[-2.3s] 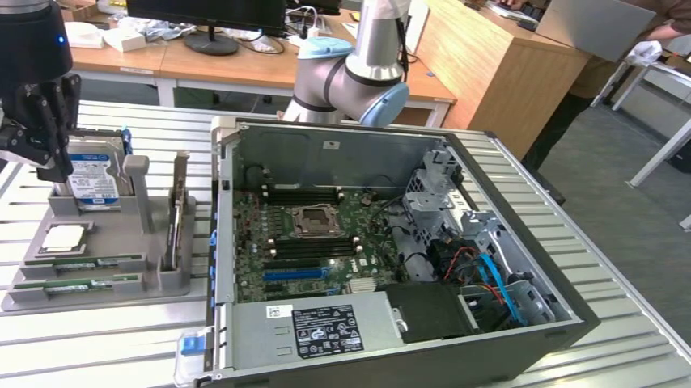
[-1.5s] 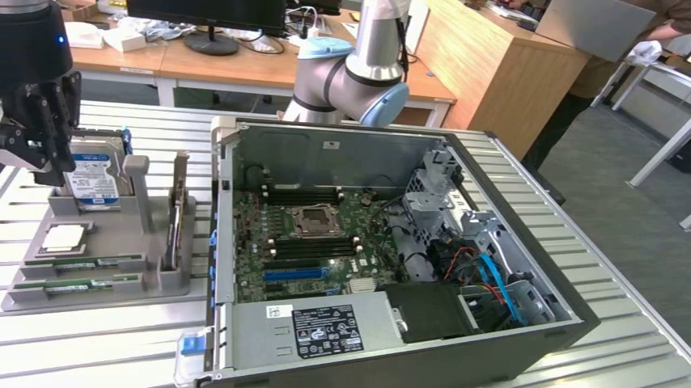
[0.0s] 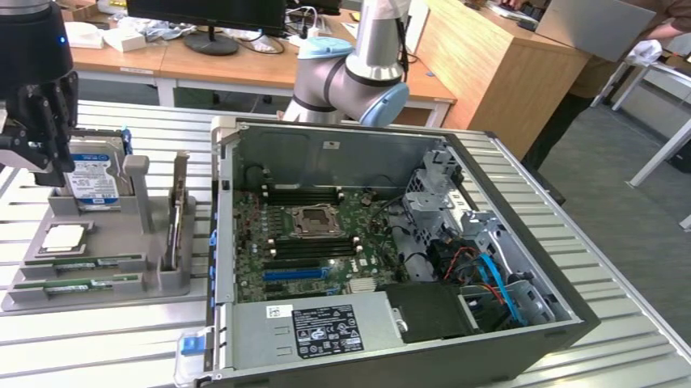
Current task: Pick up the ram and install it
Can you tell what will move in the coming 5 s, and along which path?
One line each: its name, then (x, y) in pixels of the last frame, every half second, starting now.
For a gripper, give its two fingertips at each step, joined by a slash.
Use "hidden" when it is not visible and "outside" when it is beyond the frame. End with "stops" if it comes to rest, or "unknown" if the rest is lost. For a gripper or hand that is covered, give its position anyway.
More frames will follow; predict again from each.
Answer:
gripper: (62, 173)/(54, 185) (62, 173)/(54, 185) (62, 173)/(54, 185) (63, 174)/(55, 186) (64, 179)/(57, 192) (70, 194)/(63, 207) (71, 197)/(64, 210) (72, 200)/(65, 212) (73, 202)/(66, 215) (73, 205)/(67, 218) (75, 208)/(68, 221)

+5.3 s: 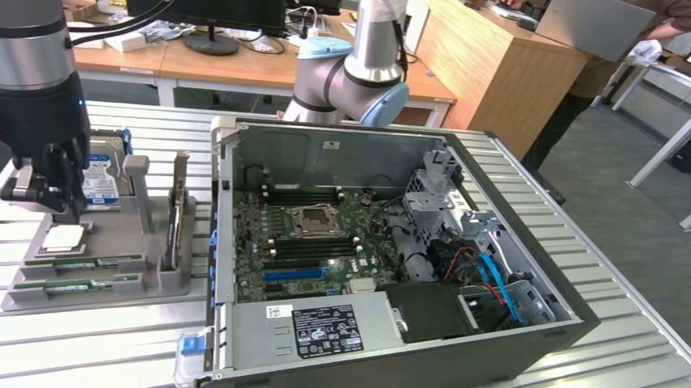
gripper: (75, 210)/(68, 223) (76, 213)/(70, 226) (77, 216)/(71, 228) (78, 219)/(72, 231) (79, 221)/(73, 234) (80, 224)/(74, 237) (81, 227)/(75, 240) (82, 230)/(76, 242) (83, 232)/(77, 245) (84, 235)/(78, 248) (85, 237)/(79, 250)

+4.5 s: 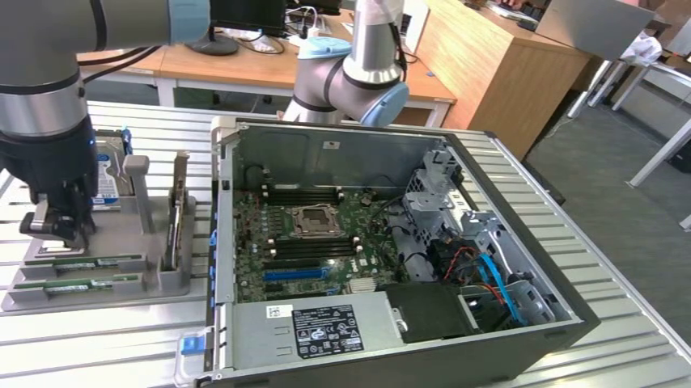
gripper: (84, 235)/(78, 248) (85, 237)/(79, 250) (86, 240)/(80, 252) (86, 240)/(80, 253) (85, 242)/(79, 255) (84, 245)/(78, 258) (83, 249)/(77, 262) (82, 251)/(76, 264) (82, 252)/(76, 265) stops

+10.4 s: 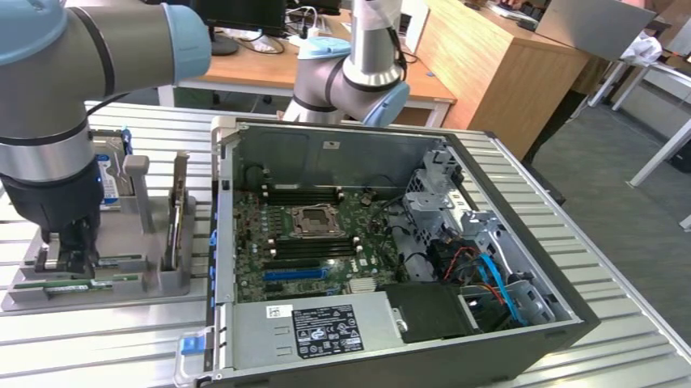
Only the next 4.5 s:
gripper: (88, 265)/(84, 279) (88, 266)/(84, 280) (90, 266)/(86, 280) (95, 266)/(91, 279) (99, 265)/(95, 279) (99, 266)/(95, 279) (100, 269)/(96, 282) stops

